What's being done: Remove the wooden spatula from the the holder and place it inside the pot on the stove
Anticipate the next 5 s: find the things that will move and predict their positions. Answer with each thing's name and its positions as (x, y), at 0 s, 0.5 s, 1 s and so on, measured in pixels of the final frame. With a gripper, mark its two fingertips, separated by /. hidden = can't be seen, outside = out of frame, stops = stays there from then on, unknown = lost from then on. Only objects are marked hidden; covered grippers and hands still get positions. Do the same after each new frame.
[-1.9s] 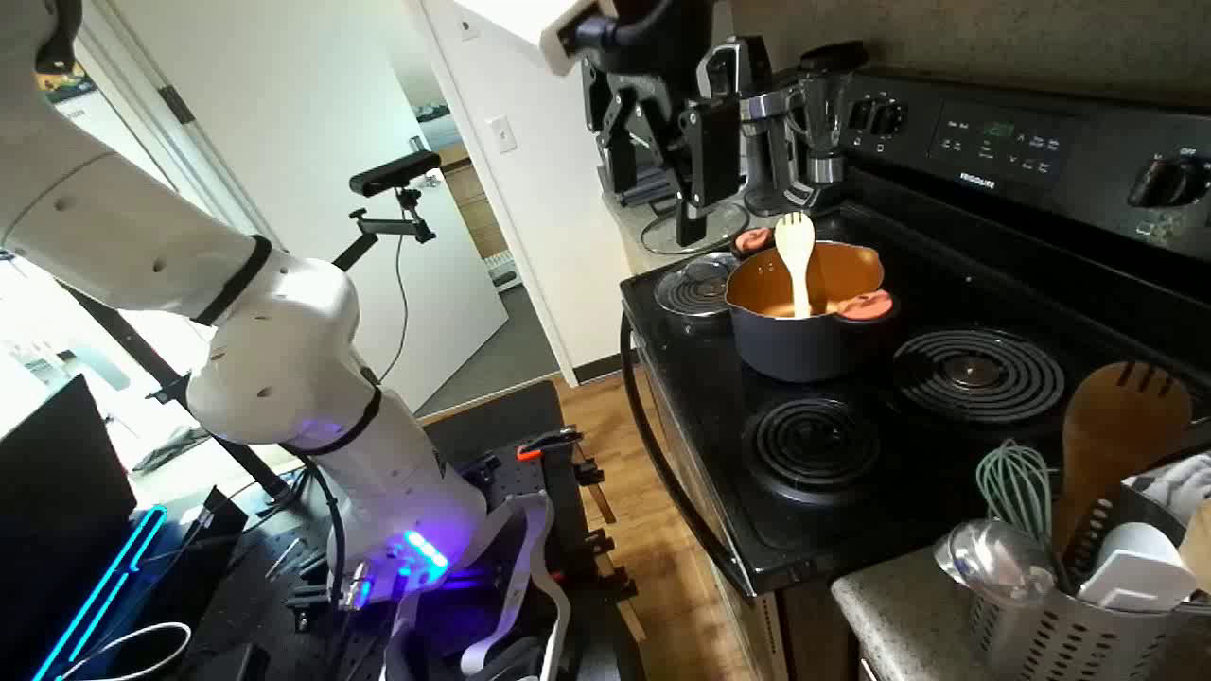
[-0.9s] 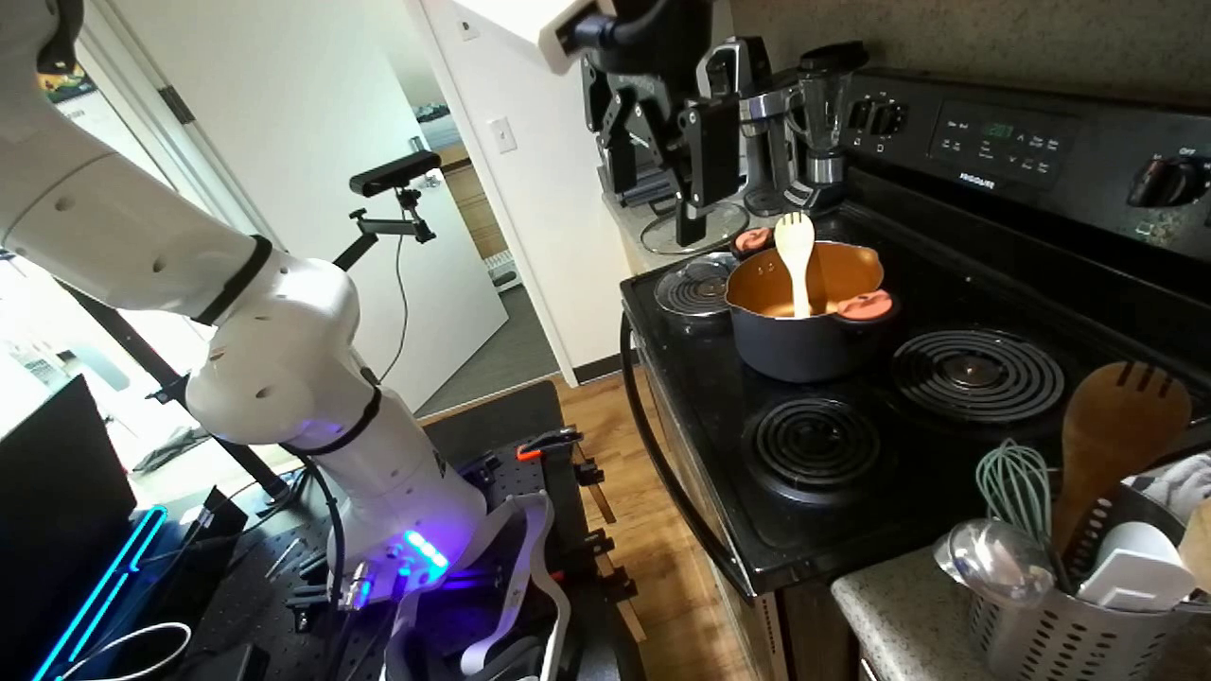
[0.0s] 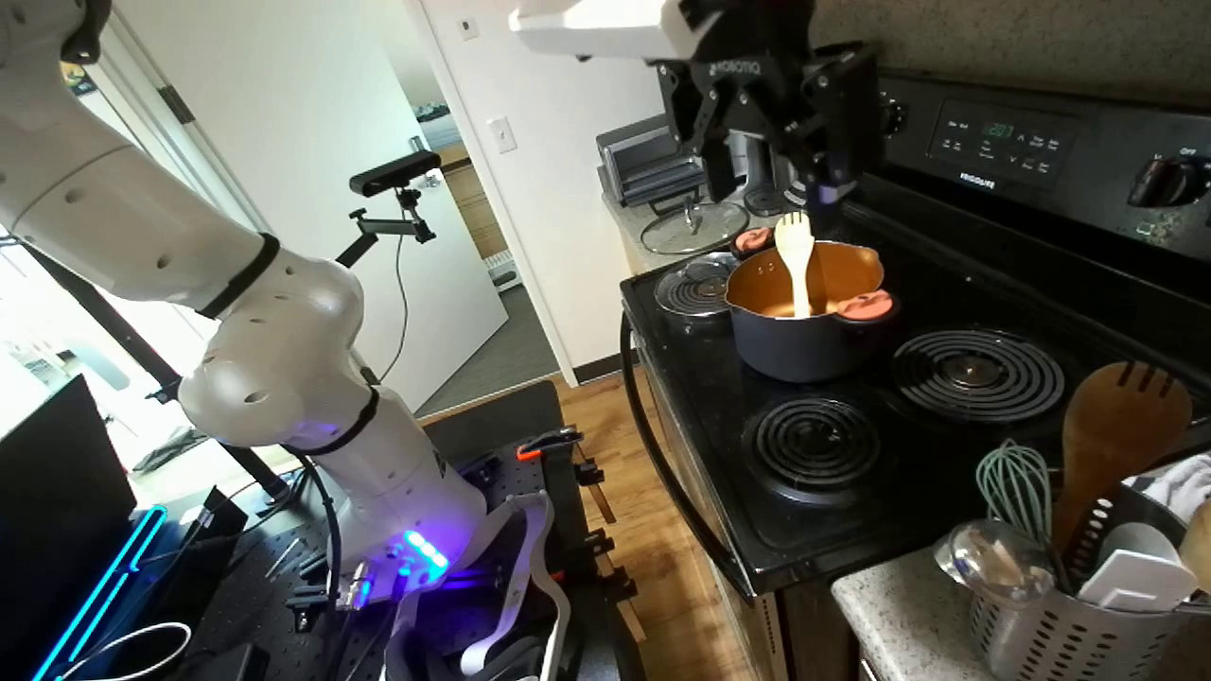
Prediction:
gripper: (826, 226)/(730, 197) (946, 294)/(812, 253) (1084, 359)/(884, 294) (1076, 353)/(881, 291) (1045, 353)/(868, 297) (1129, 382)/(936, 333) (1201, 460)/(989, 402) (1206, 440)/(989, 392) (1098, 403)/(915, 354) (1103, 406)/(918, 357) (1201, 349)/(991, 312)

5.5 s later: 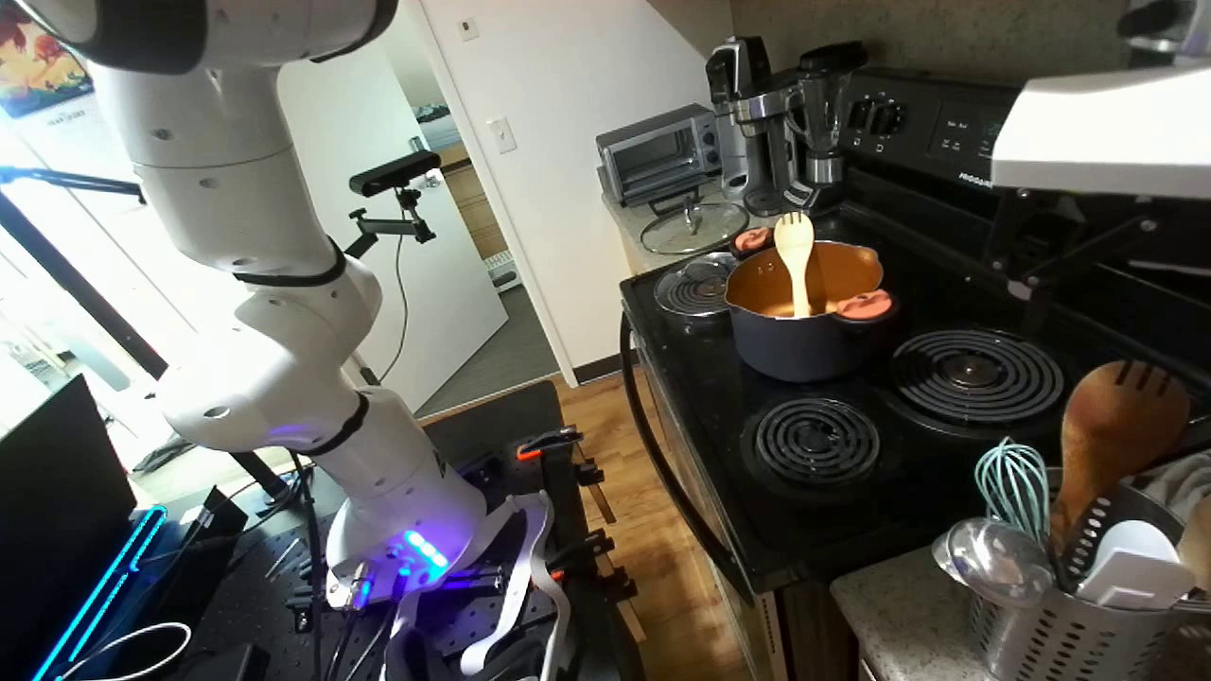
gripper: outside/(1046, 331) outside/(1032, 344) outside/(1104, 364) outside/(1157, 402) outside/(1169, 446) outside/(1158, 471) outside/(1152, 485) outside/(1157, 476) outside/(1144, 470) outside/(1133, 472) outside/(1183, 499)

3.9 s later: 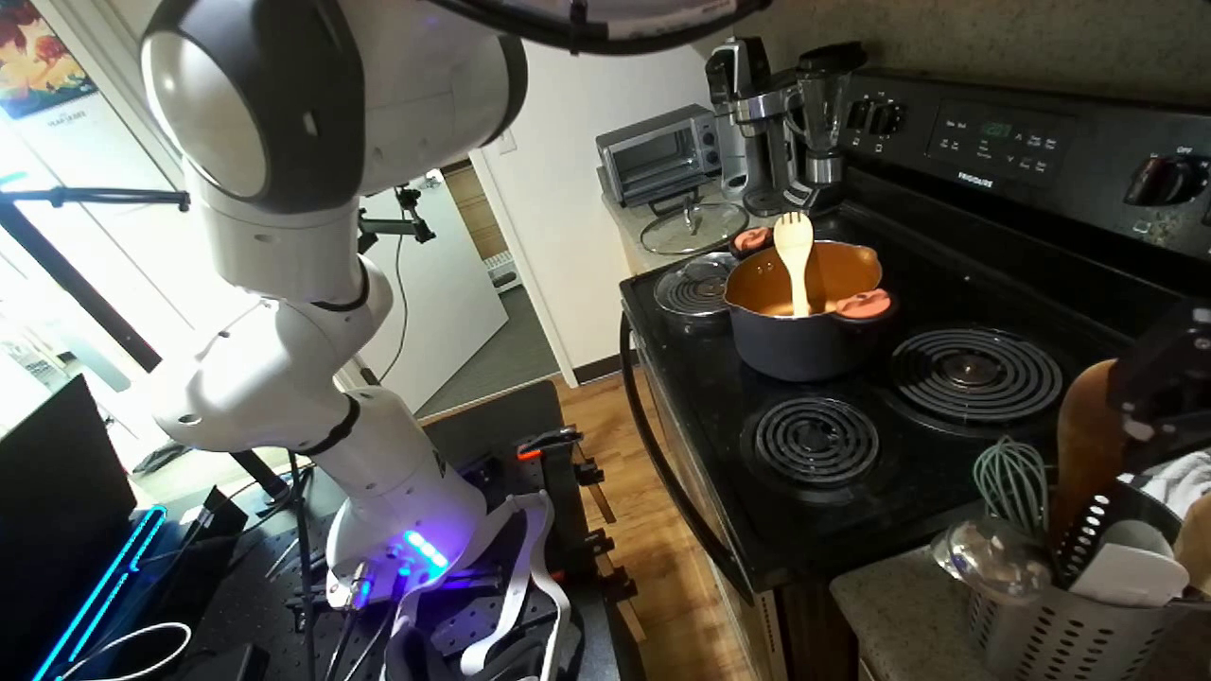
perforated metal utensil holder: (1079, 611) (1076, 611) (1074, 611) (1070, 609) (1078, 609) (1095, 611) (1105, 610) stops
dark wooden slotted spoon: (1101, 456) (1098, 454) (1096, 453) (1089, 451) (1113, 452) (1153, 457) (1171, 464) (1178, 471) stops
teal whisk: (1024, 520) (1022, 520) (1019, 519) (1016, 518) (1029, 510) (1056, 501) (1073, 496) (1083, 493) stops
metal scoop: (1001, 569) (1000, 569) (998, 569) (996, 568) (998, 552) (1008, 530) (1017, 519) (1023, 513) stops
white rubber spatula: (1130, 581) (1121, 579) (1113, 576) (1105, 573) (1110, 570) (1121, 564) (1128, 558) stops
gripper: outside/(1147, 470) outside/(1132, 471) outside/(1175, 497) outside outside outside outside outside outside outside outside

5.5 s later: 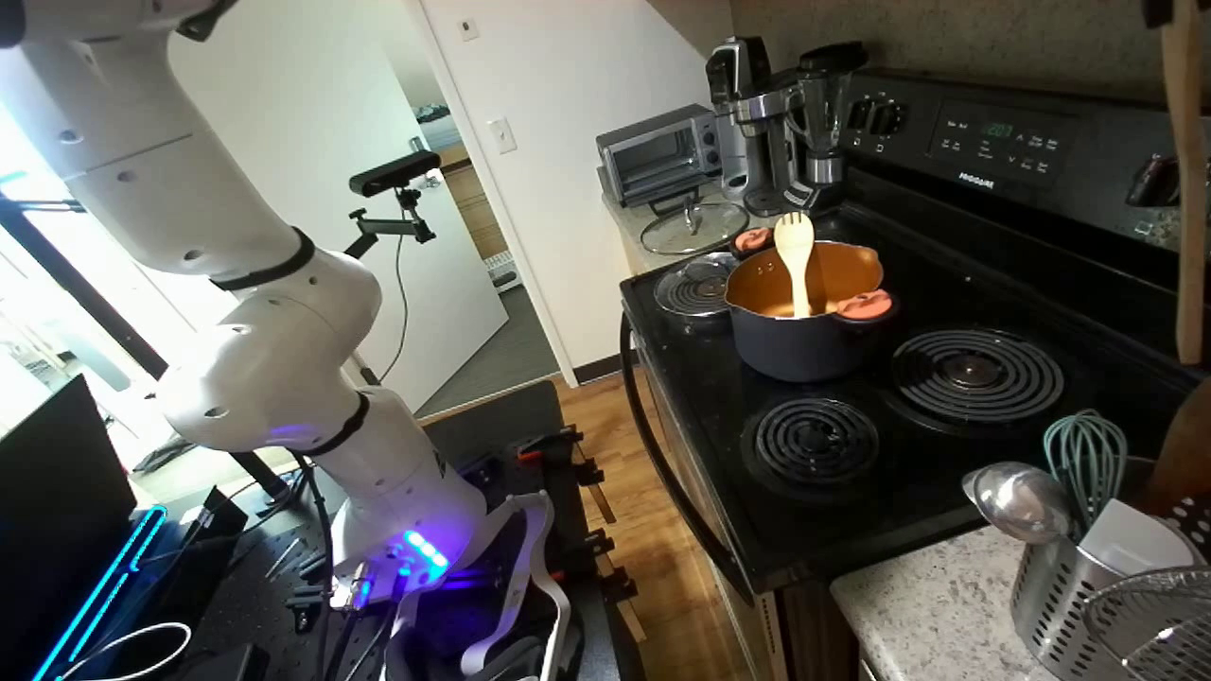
light wooden spatula: (1188, 161) (1113, 161) (1064, 161) (1052, 161) (1019, 156) (957, 144) (903, 135) (855, 124) (809, 140) (774, 172) (755, 214)
gripper: outside/(1181, 5) (1094, 8)/(1077, 15) (1051, 19)/(1036, 26) (1050, 21)/(1035, 27) (1009, 24)/(997, 30) (941, 28)/(931, 34) (878, 18)/(869, 23) (824, 15)/(817, 20) (782, 48)/(776, 52) (754, 88)/(749, 92) (738, 141)/(733, 144)

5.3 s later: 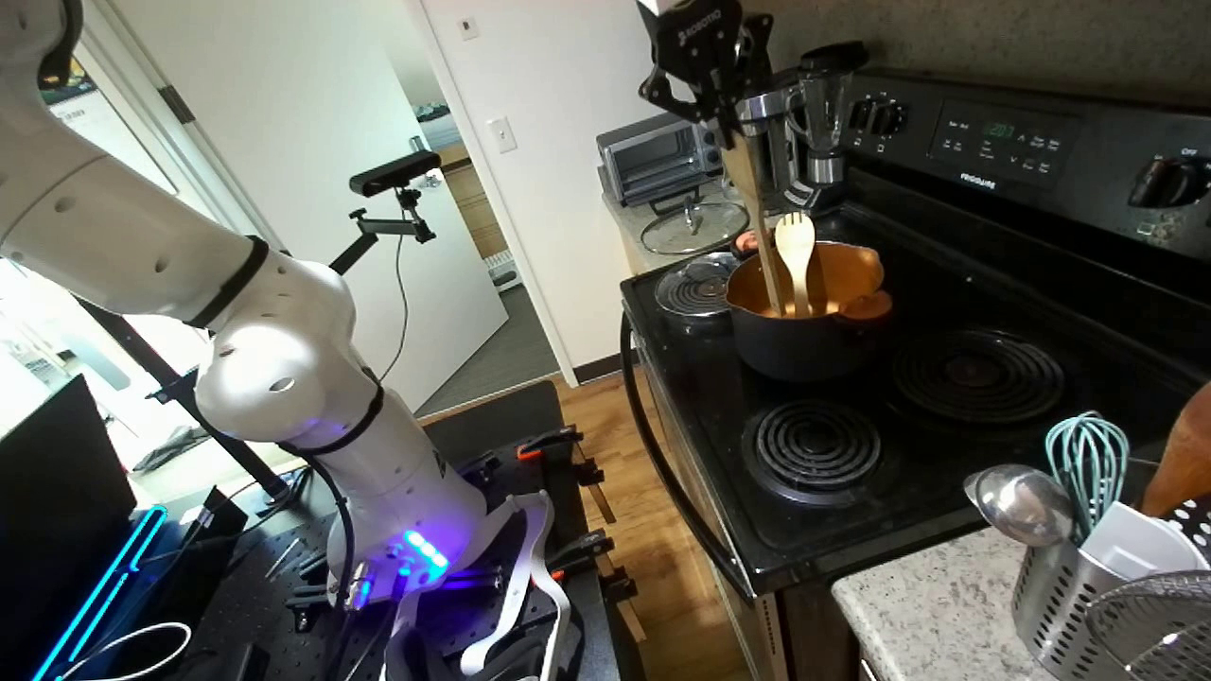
light wooden spatula: (751, 221) (762, 211) (778, 200) (778, 212) (780, 219) (775, 218) (770, 223) (765, 238) (763, 254) (751, 296) (776, 316)
gripper: (737, 141)/(732, 144) (741, 132)/(737, 135) (751, 119)/(747, 123) (755, 140)/(751, 143) (757, 145)/(753, 148) (754, 145)/(751, 148) (746, 147)/(742, 151) (746, 175)/(743, 178) (750, 177)/(746, 180) (759, 165)/(734, 185) (767, 147)/(721, 185)

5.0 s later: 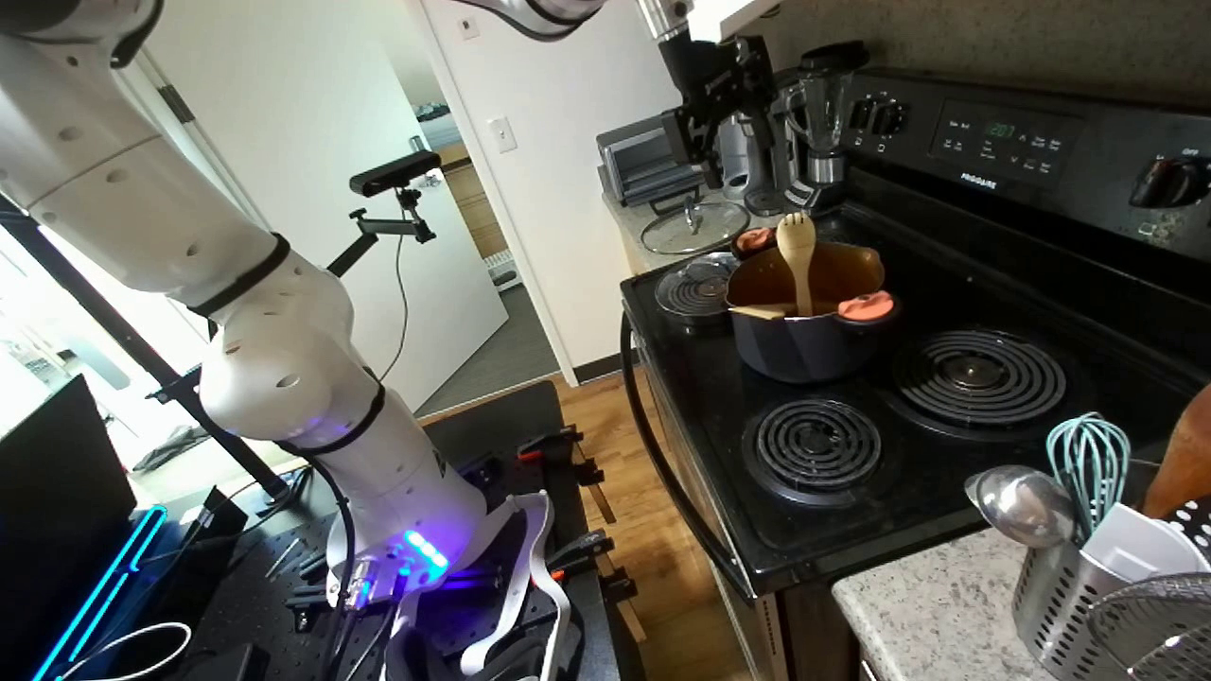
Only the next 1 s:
gripper: (767, 147)/(721, 185) (764, 149)/(720, 186) (734, 167)/(696, 201)

